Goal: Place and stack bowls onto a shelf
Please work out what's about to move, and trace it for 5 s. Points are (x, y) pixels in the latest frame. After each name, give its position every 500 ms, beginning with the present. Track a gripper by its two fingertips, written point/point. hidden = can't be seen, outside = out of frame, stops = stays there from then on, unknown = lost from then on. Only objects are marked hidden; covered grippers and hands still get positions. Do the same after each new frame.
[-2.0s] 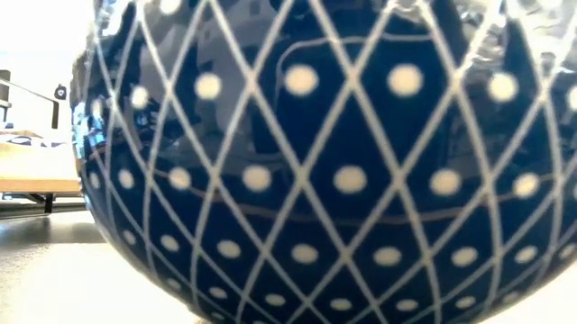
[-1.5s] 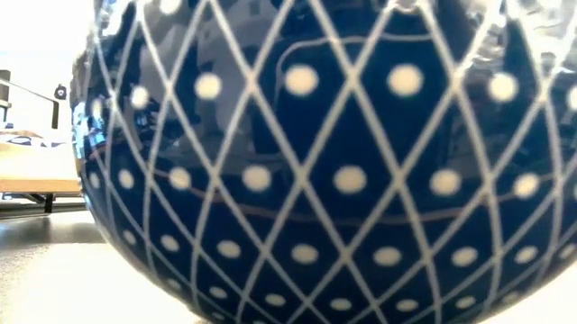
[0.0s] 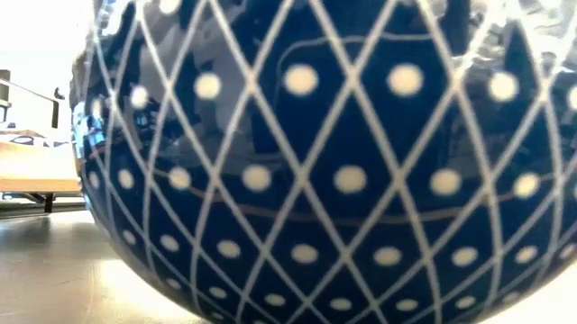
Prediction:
cream bowl with patterned rim: (113, 72) (54, 78) (35, 79) (44, 75) (50, 85) (44, 117) (32, 124) (26, 137) (23, 151) stops
black robot gripper: outside (68, 38)/(70, 36) (55, 39)/(59, 37) (66, 22)/(71, 20) (75, 23)/(80, 21) (72, 60)/(76, 57) (62, 63)/(66, 59) (39, 68)/(46, 69) (13, 71)/(25, 82) (61, 29)/(72, 38) outside

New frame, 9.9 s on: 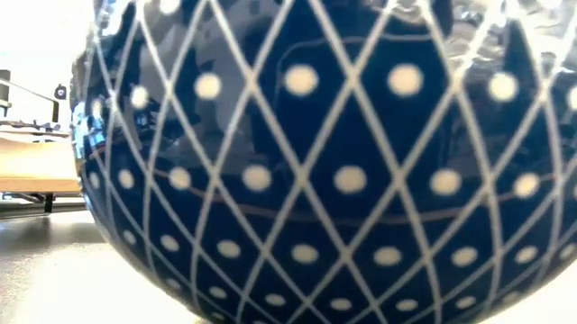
cream bowl with patterned rim: hidden hidden (58, 78) (32, 99) (25, 144) stops
black robot gripper: outside outside (67, 63)/(71, 60) (44, 89)/(50, 86) (32, 57)/(42, 64) outside outside outside outside outside outside

